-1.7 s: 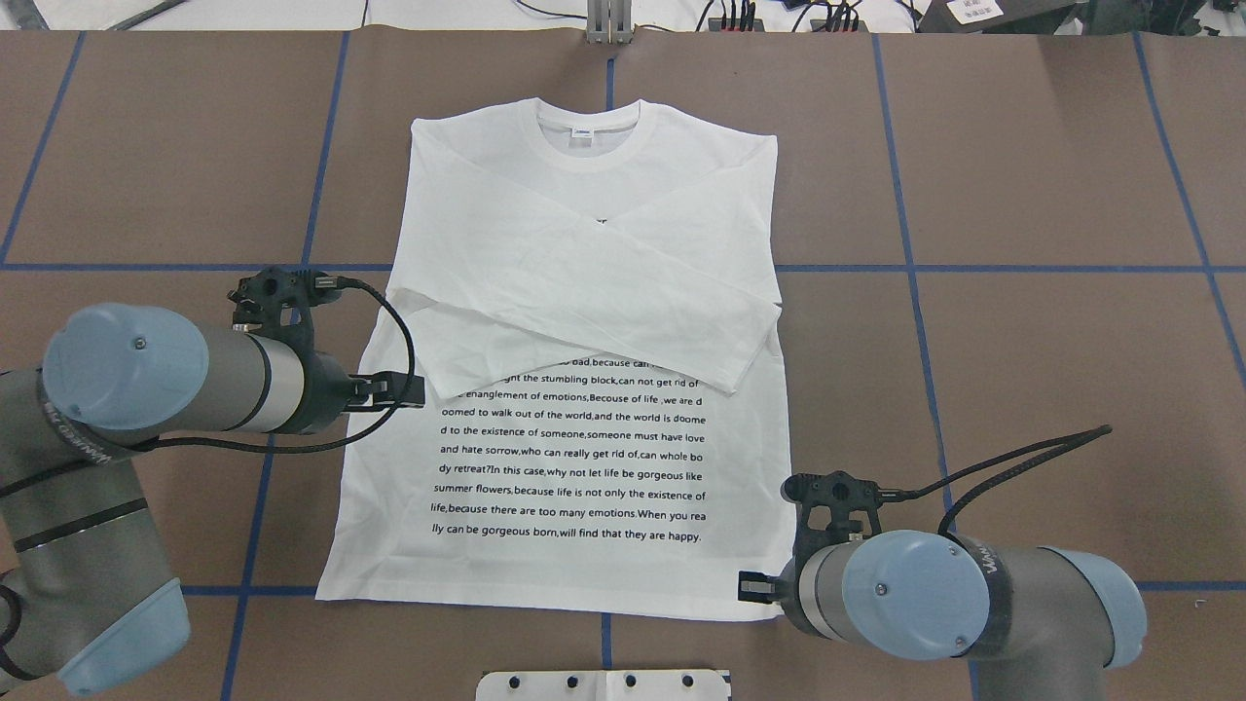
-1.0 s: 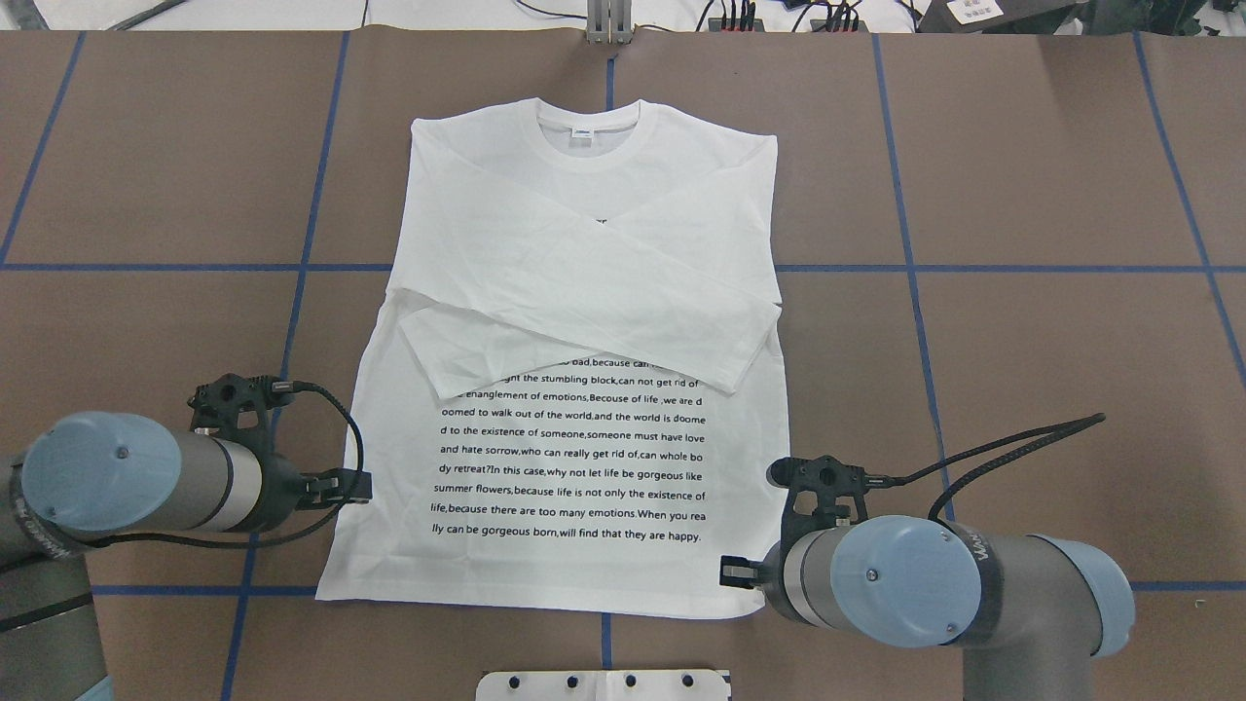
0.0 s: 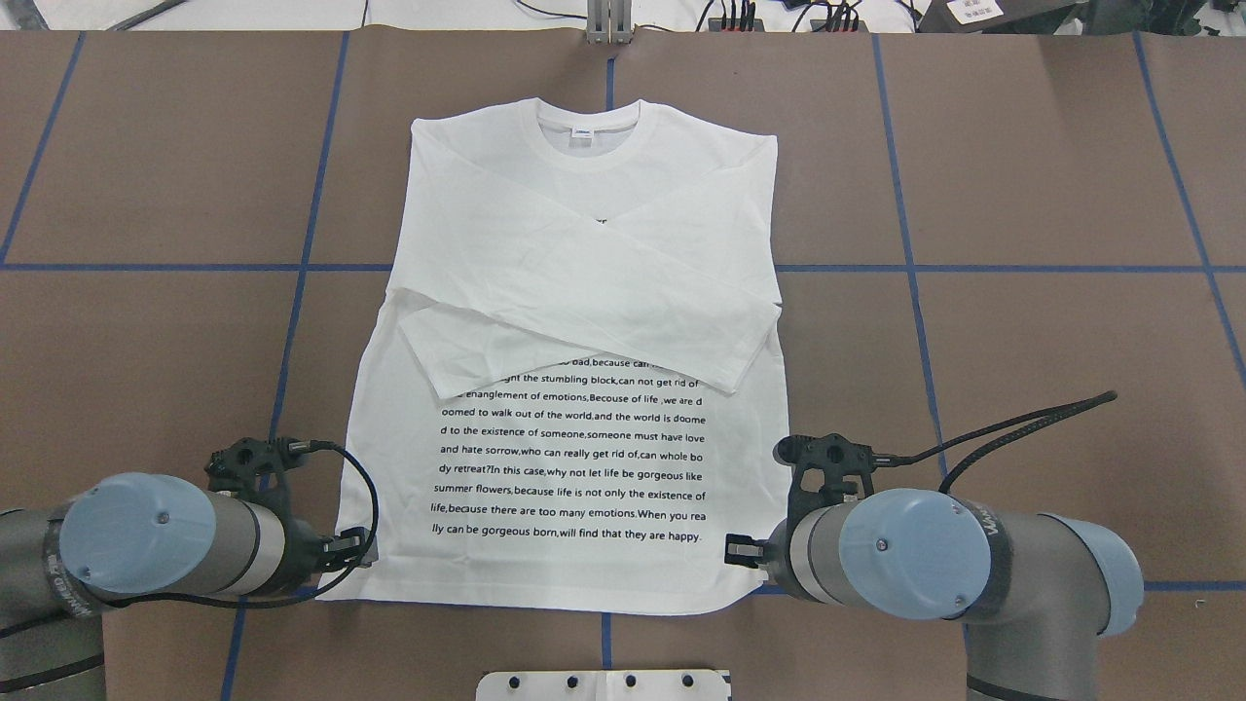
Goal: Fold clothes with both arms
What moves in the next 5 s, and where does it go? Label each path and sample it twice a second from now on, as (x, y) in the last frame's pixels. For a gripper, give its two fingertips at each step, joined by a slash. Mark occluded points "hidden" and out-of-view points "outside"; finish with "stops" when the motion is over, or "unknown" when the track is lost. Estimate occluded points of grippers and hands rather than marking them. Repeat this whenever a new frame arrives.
white printed T-shirt: (576, 364) (576, 364) (576, 364) (576, 364) (576, 364) (575, 364) (573, 381) (572, 401) (570, 415) (568, 430) (569, 398)
robot's left gripper: (310, 571)/(368, 558) (311, 575)/(364, 564) (314, 580)/(358, 571) (325, 580)/(356, 573) (349, 575)/(353, 574) (345, 579)/(346, 578) (331, 596)/(333, 596) (346, 662)/(347, 662) outside (345, 619)/(347, 619) (346, 510)/(347, 510)
robot's right gripper: (761, 557)/(763, 558) (761, 554)/(763, 554) (760, 553)/(763, 554) (761, 550)/(764, 550) (763, 548)/(766, 548) (764, 532)/(768, 533) (785, 530)/(788, 531) (804, 586)/(807, 587) (831, 623)/(834, 624) (807, 523)/(811, 524) (830, 388)/(834, 389)

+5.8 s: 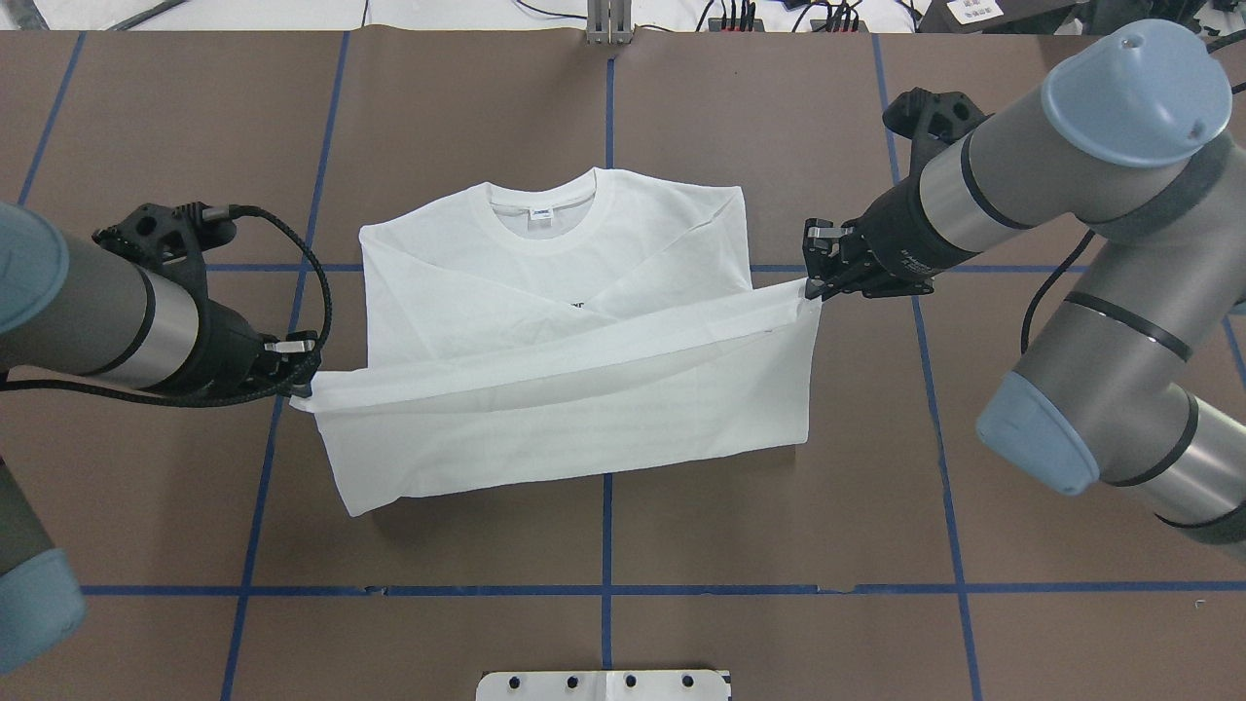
white printed T-shirt: (570, 345) (569, 335) (566, 327) (564, 316) (562, 305) stops
robot's left gripper: (304, 388)/(305, 387) (309, 316)/(311, 315) (328, 293)/(330, 292) (342, 256)/(344, 256) (343, 209)/(344, 209) (341, 192)/(342, 191) (335, 187)/(336, 187) (339, 187)/(341, 186) (312, 191)/(348, 176) (288, 186)/(353, 158) (282, 183)/(349, 154)
robot's right gripper: (809, 291)/(812, 292) (809, 267)/(811, 268) (776, 236)/(779, 237) (752, 202)/(755, 202) (750, 161)/(753, 162) (734, 147)/(737, 148) (733, 154)/(735, 155) (725, 160)/(728, 161) (738, 174)/(771, 183) (732, 185)/(795, 202) (734, 283)/(801, 296)

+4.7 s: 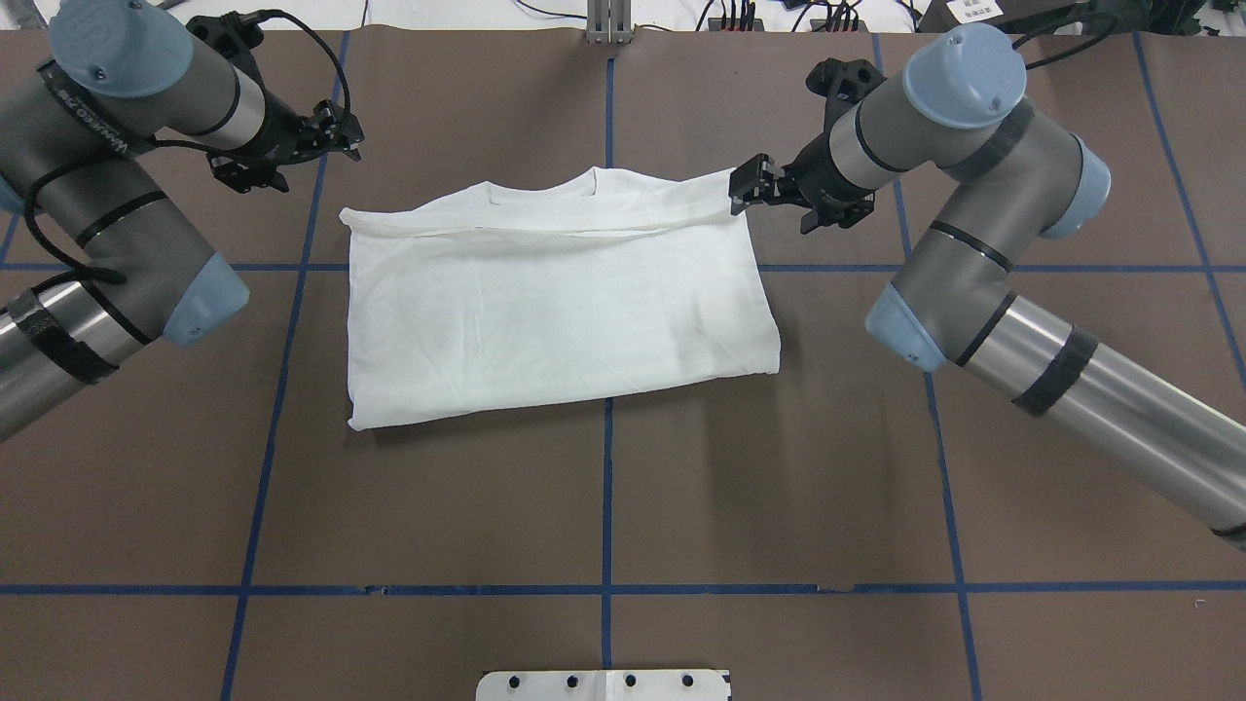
white printed T-shirt: (559, 298) (559, 298) (559, 298) (559, 298) (559, 298) (600, 321) (684, 368) (760, 479) (785, 522) stops
robot's left gripper: (286, 184)/(353, 156) (281, 182)/(348, 152) (282, 180)/(349, 150) (282, 180)/(349, 150) (283, 180)/(349, 151) (282, 179)/(349, 150) (277, 172)/(343, 143) (275, 169)/(343, 140) (309, 191)/(377, 164) (422, 331)/(493, 303) (509, 462)/(573, 430)
robot's right gripper: (735, 212)/(799, 228) (731, 304)/(797, 315) (734, 328)/(787, 335) (738, 336)/(778, 341) (755, 336)/(757, 337) (793, 359)/(795, 359) (896, 460)/(898, 460) outside outside (828, 613)/(908, 606) (803, 545)/(882, 543)

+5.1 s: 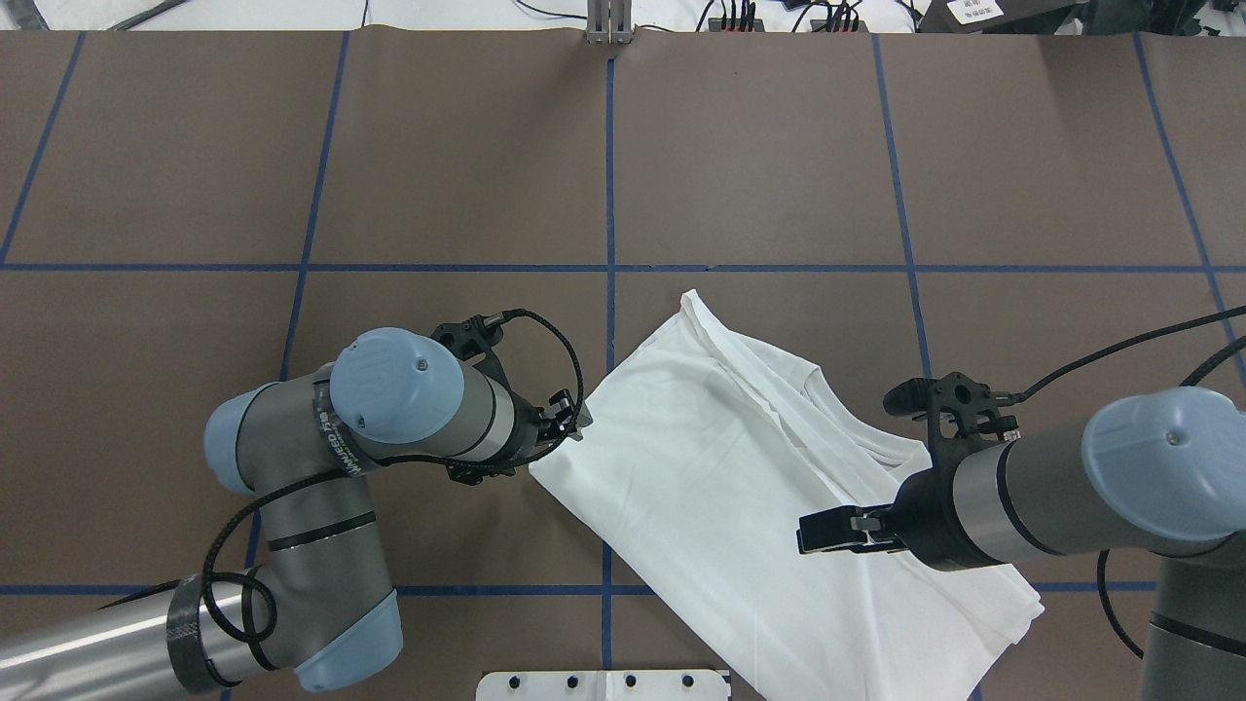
white printed T-shirt: (785, 522) (785, 522) (785, 522) (785, 522) (724, 466) (680, 396) (657, 346) (649, 333) stops
robot's left gripper: (513, 465)/(575, 434) (521, 475)/(576, 447) (531, 477)/(573, 456) (557, 466)/(561, 464) (515, 368)/(519, 366) (513, 226)/(516, 224) (533, 167)/(536, 166) (521, 153)/(538, 147) (470, 157)/(528, 134) (412, 211)/(479, 190) (422, 281)/(497, 261)
robot's right gripper: (802, 542)/(881, 541) (802, 535)/(881, 535) (803, 532)/(882, 532) (808, 521)/(887, 522) (812, 501)/(890, 505) (811, 489)/(889, 494) (799, 476)/(876, 481) (781, 461)/(858, 466) (759, 447)/(836, 452) (700, 439)/(780, 434) (698, 457)/(771, 437)

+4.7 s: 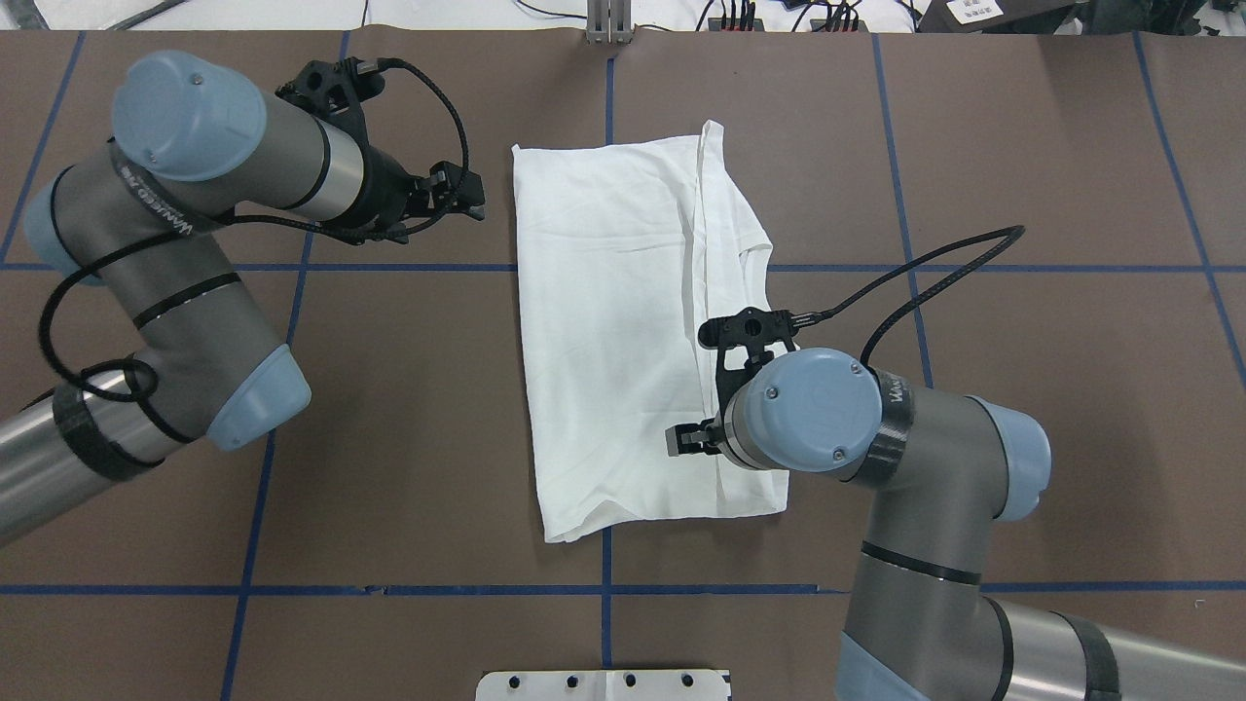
robot's left gripper: (410, 235)/(480, 214) (423, 288)/(499, 268) (431, 303)/(507, 284) (438, 311)/(513, 293) (447, 325)/(523, 307) (463, 340)/(539, 321) stops
robot's right gripper: (695, 442)/(772, 432) (701, 463)/(772, 441) (714, 474)/(783, 449) (735, 468)/(803, 440) (779, 458)/(847, 429) (899, 450)/(968, 414) (812, 432)/(881, 397) (744, 488)/(810, 448) (749, 488)/(813, 447) (759, 480)/(822, 440) (762, 482)/(825, 443)

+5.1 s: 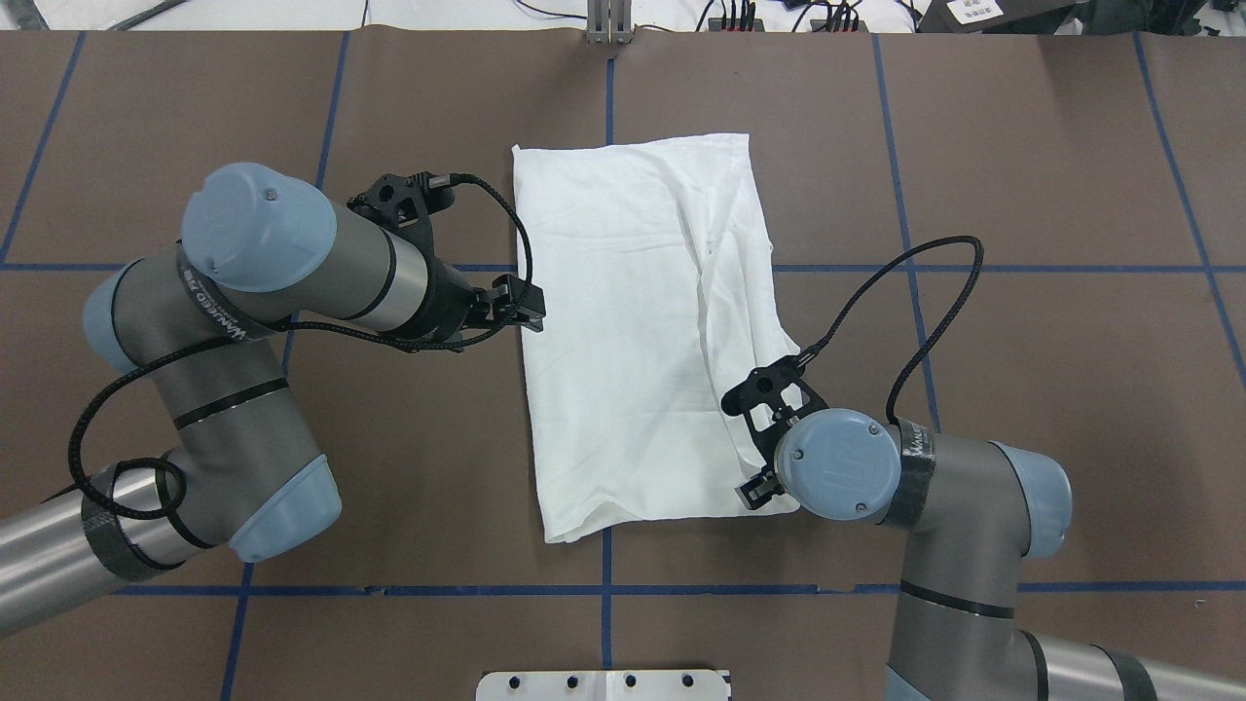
robot's left gripper: (465, 342)/(537, 324) (468, 341)/(541, 323) (476, 339)/(549, 320) (476, 333)/(550, 314) (504, 419)/(577, 397) (531, 551)/(598, 526) (527, 550)/(583, 528) (536, 537)/(588, 516) (547, 533)/(598, 512) (548, 512)/(592, 493) (562, 502)/(581, 493)
robot's right gripper: (765, 479)/(827, 440) (805, 447)/(868, 409) (906, 447)/(974, 409) (822, 416)/(892, 381) (786, 427)/(860, 400) (777, 435)/(854, 415) stops

